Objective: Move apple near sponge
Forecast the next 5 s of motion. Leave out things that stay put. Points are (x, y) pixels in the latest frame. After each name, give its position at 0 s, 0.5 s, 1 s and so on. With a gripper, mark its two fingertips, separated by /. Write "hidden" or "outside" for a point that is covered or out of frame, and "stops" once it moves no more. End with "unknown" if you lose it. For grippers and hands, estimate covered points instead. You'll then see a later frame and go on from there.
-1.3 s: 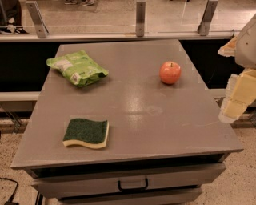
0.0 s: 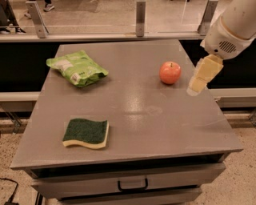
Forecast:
red apple: (170, 73) (170, 73) (170, 73) (170, 73) (169, 73) (163, 75) (149, 79) (135, 85) (123, 97) (118, 102) (116, 104)
robot gripper: (192, 93)/(197, 70) (184, 90)/(189, 70) (176, 87)/(182, 69) (169, 87)/(176, 70) (166, 85)/(173, 69) (160, 85)/(167, 70) (147, 90)/(153, 74) (135, 96)/(141, 79) (124, 110)/(129, 91) (120, 115)/(125, 95) (117, 119)/(122, 94)

